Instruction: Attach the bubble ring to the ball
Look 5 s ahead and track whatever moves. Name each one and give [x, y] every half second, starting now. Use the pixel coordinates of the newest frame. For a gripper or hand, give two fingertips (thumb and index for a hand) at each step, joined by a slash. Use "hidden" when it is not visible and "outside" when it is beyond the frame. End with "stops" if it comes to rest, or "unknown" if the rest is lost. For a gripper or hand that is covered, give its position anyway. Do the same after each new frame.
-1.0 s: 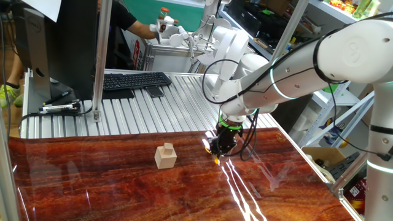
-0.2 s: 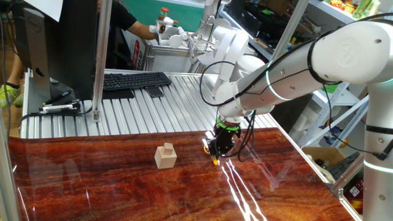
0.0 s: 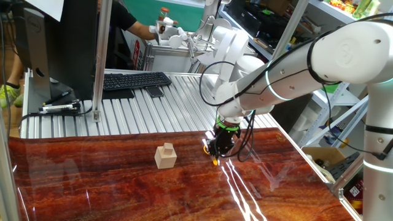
human hand on the right: [163, 28]/[177, 22] [162, 28]/[177, 22] [162, 28]/[177, 23] [162, 28]/[177, 23] [162, 27]/[178, 21] [163, 23]/[178, 18] [161, 21]/[176, 16] [158, 20]/[173, 15] [157, 21]/[170, 16] stops
gripper: [213, 161]/[216, 161] [213, 161]/[215, 161] [213, 161]/[215, 161] [210, 161]/[218, 161] [209, 158]/[222, 158] [213, 155]/[223, 154] [211, 155]/[219, 154] [208, 159]/[214, 158] [209, 162]/[209, 162] [210, 165]/[210, 165] [212, 168]/[212, 168]

